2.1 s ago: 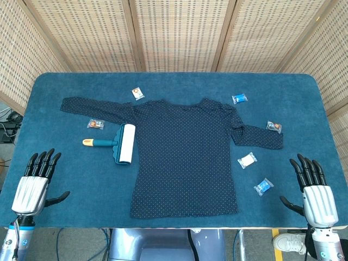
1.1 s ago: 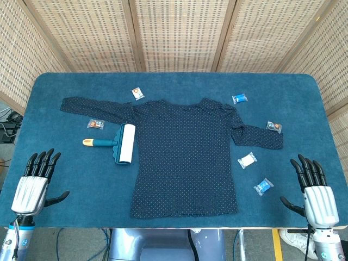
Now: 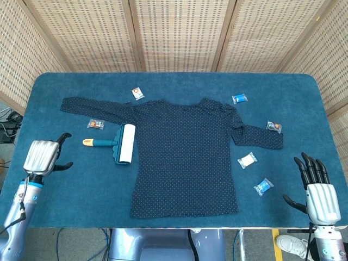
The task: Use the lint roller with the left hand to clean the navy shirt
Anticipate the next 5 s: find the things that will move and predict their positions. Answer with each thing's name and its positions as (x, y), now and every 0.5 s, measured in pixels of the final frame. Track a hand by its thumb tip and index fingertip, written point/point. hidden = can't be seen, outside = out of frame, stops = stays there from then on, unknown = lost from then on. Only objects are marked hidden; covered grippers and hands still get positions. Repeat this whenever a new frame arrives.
teal lint roller: (117, 144) (117, 144) (117, 144) (117, 144) (118, 144) (119, 144) (117, 144) (117, 142) (127, 138) (139, 141) (153, 145)
left robot hand: (73, 163)/(71, 135) (75, 147)/(75, 130) (84, 146)/(85, 131) (93, 146)/(94, 133) (98, 147)/(99, 135) (101, 148)/(102, 138) (99, 148)/(100, 139) (98, 146)/(100, 136) (105, 139)/(108, 131) (113, 136)/(111, 128) (128, 138)/(128, 131)
right robot hand: (283, 195)/(295, 158) (283, 195)/(294, 157) (285, 193)/(295, 156) (286, 192)/(296, 156) (287, 192)/(297, 156) (287, 192)/(297, 156) (286, 192)/(297, 156) (286, 193)/(298, 156) (288, 192)/(300, 155) (291, 190)/(306, 153) (290, 191)/(304, 153)

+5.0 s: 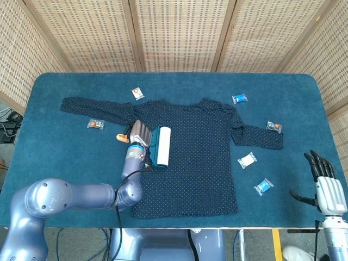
teal lint roller: (153, 145) (172, 148) (160, 147) (138, 145) (140, 145) (161, 148) (170, 151) (153, 148) (130, 141) (116, 142) (108, 145)
left robot hand: (128, 138)/(128, 131) (147, 142)/(148, 134) (135, 142)/(135, 134) (113, 140)/(111, 132) (114, 141)/(113, 133) (136, 143)/(135, 135) (145, 145)/(145, 136) (126, 144)/(125, 135) (102, 144)/(103, 135) (95, 149)/(98, 138) (88, 155)/(89, 135)
right robot hand: (290, 191)/(304, 153) (291, 191)/(306, 153) (290, 191)/(305, 153) (286, 192)/(300, 154) (284, 192)/(296, 155) (286, 192)/(299, 154) (289, 191)/(303, 153) (287, 192)/(299, 154) (282, 194)/(292, 157) (277, 197)/(284, 159) (277, 197)/(285, 160)

